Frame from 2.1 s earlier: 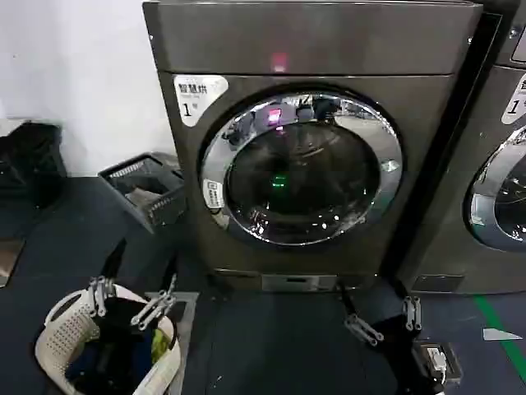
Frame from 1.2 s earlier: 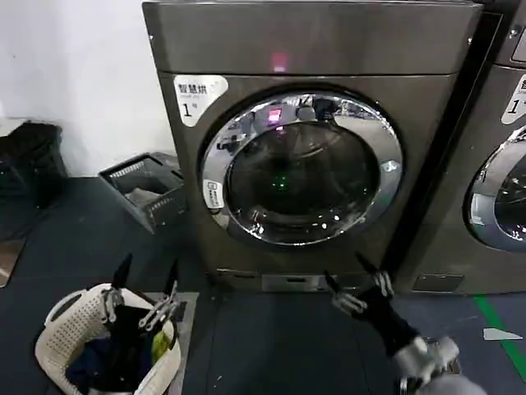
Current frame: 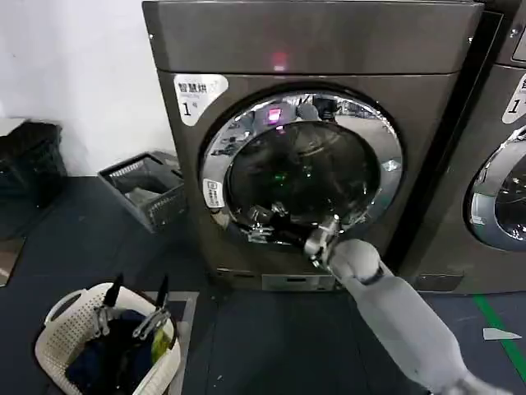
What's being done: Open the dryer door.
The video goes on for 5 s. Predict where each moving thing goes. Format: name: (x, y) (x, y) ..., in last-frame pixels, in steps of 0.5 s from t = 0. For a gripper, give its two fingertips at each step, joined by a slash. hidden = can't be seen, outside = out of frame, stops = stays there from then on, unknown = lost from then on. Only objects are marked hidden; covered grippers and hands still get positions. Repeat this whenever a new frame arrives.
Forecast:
round chrome-rimmed glass dryer door: (302, 173) (302, 173) (302, 173) (299, 177) (301, 186) (308, 197) (315, 209) (321, 218) (327, 227) (333, 235) (338, 236)
left gripper: (122, 274)/(167, 275) (118, 275)/(164, 277) (109, 272)/(156, 274) (101, 270)/(149, 271) (101, 262)/(145, 263) (105, 246)/(143, 249) (109, 231)/(141, 236) (124, 222)/(151, 231) (145, 217)/(170, 231) (166, 212)/(188, 232) (198, 217)/(218, 242)
right gripper: (230, 222)/(254, 203) (214, 216)/(239, 193) (202, 216)/(228, 189) (198, 233)/(225, 199) (209, 262)/(232, 222) (227, 294)/(246, 250) (246, 325)/(259, 277) (262, 350)/(272, 294) (278, 370)/(283, 304) (293, 391)/(295, 314) (317, 362)/(316, 302)

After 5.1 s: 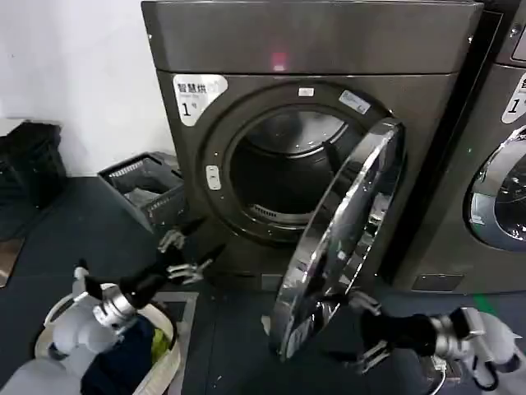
round chrome-rimmed glass dryer door: (339, 236) (344, 239) (346, 240) (390, 251) (434, 261) (450, 264) (460, 264) (476, 259) (494, 247) (497, 240) (498, 236)
left gripper: (205, 218)/(225, 244) (238, 235)/(259, 269) (275, 259)/(291, 298) (307, 261)/(324, 299) (340, 263)/(357, 300) (362, 260)/(380, 296) (381, 257)/(401, 290) (408, 253)/(429, 287) (434, 250)/(459, 284) (421, 243)/(445, 275) (406, 230)/(432, 260)
right gripper: (322, 354)/(321, 298) (377, 302)/(396, 259) (476, 261)/(511, 239) outside outside outside outside outside outside outside outside

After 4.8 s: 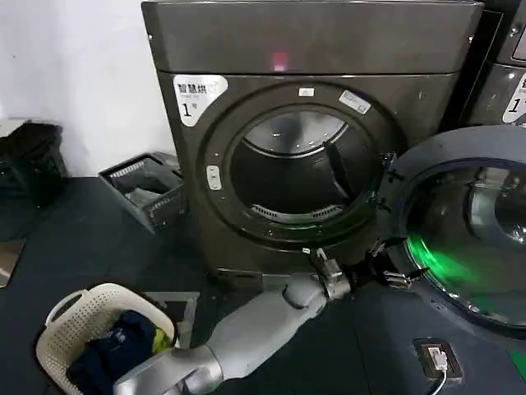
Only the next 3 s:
left gripper: (408, 238)/(430, 268) (404, 217)/(436, 248) (348, 213)/(379, 242) (270, 230)/(288, 263) (207, 264)/(219, 298) (131, 304)/(131, 337) (103, 297)/(108, 337)

